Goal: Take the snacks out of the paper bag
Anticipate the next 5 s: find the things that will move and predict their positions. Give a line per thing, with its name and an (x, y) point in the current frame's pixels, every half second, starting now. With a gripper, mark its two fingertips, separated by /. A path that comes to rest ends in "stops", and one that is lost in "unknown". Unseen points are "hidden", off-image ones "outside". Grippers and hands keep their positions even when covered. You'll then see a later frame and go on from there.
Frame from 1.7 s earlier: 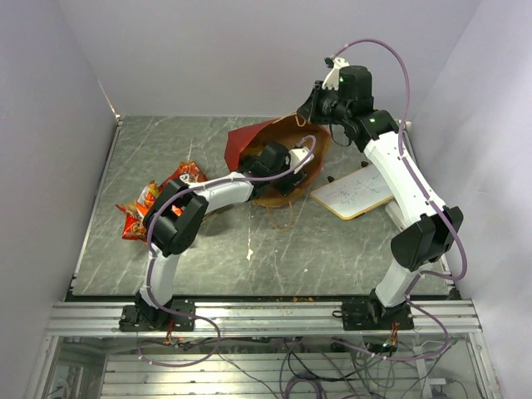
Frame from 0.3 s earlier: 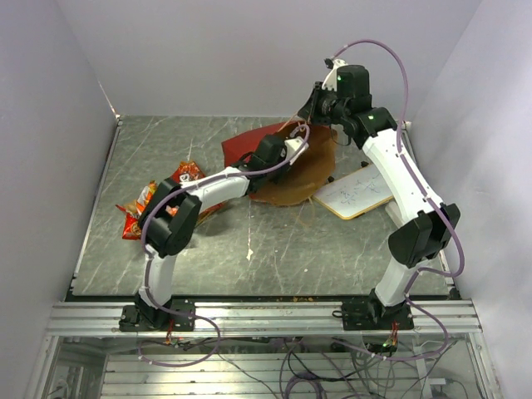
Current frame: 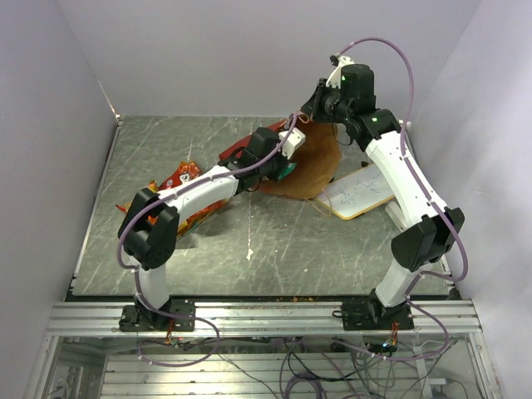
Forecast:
red paper bag: (288, 159) (293, 158) (293, 155) (285, 150) (283, 150) (280, 161) (279, 168) stops
teal candy pouch: (280, 170) (289, 158) (291, 143) (281, 123) (217, 117) (190, 148) (178, 185) (180, 190) (185, 190) stops
robot's left gripper: (284, 167)/(284, 167) (294, 153)/(294, 153) (299, 128)/(299, 128) (283, 95)/(283, 95) (221, 91)/(221, 91) (165, 127)/(165, 127) (169, 161)/(169, 161) (163, 162)/(163, 162) (171, 167)/(173, 166) (167, 167)/(187, 154) (202, 147)/(226, 133)
robot's right gripper: (303, 109)/(304, 109) (299, 108)/(300, 108) (308, 89)/(309, 89) (304, 97)/(305, 97) (301, 102)/(302, 102) (286, 122)/(286, 122) (289, 112)/(290, 112) stops

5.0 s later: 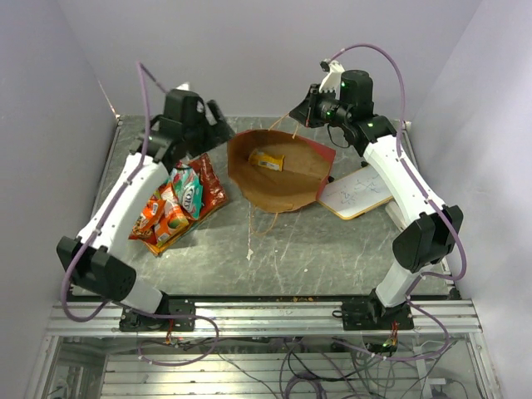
small yellow snack packet: (266, 160) (266, 160) (266, 160) (266, 160) (266, 160) (265, 159) (265, 159) (267, 159) (273, 161) (281, 164) (255, 152)
robot's left gripper: (210, 147)/(234, 135) (259, 171)/(282, 182) (274, 169)/(287, 187) (277, 166)/(288, 184) (269, 159)/(280, 177) (271, 156)/(280, 173) (272, 162)/(276, 170) (274, 164)/(277, 169) (278, 162)/(280, 165) (286, 165)/(288, 166) (267, 146)/(268, 146)

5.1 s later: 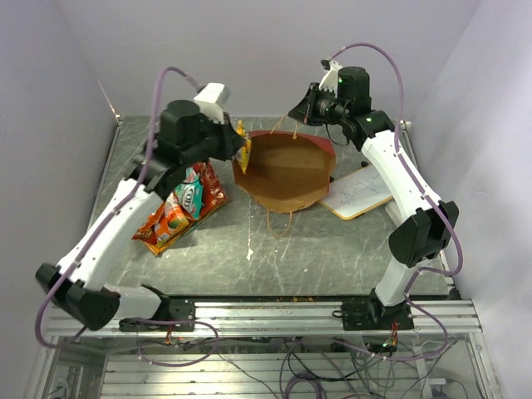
red paper bag: (283, 169) (283, 169) (283, 169) (283, 169) (283, 169) (283, 164) (293, 135) (305, 114) (311, 112) stops
small yellow snack packet: (243, 147) (180, 168) (169, 189) stops
robot's left gripper: (243, 140)/(244, 140) (171, 157)/(172, 156) (162, 178)/(163, 178) (164, 183)/(168, 179) (161, 180)/(174, 167) (172, 160)/(190, 143) (192, 164)/(213, 150) (182, 162)/(205, 150) (188, 156)/(212, 146) (191, 157)/(214, 145) (178, 151)/(204, 141)
robot's right gripper: (290, 114)/(290, 114) (290, 117)/(291, 117) (291, 116)/(292, 116) (292, 116)/(292, 116) (292, 115)/(292, 115) (291, 114)/(292, 114) (315, 95)/(315, 95) (326, 94)/(329, 95) (330, 86)/(342, 94) (338, 77)/(355, 88) (341, 109)/(366, 121)

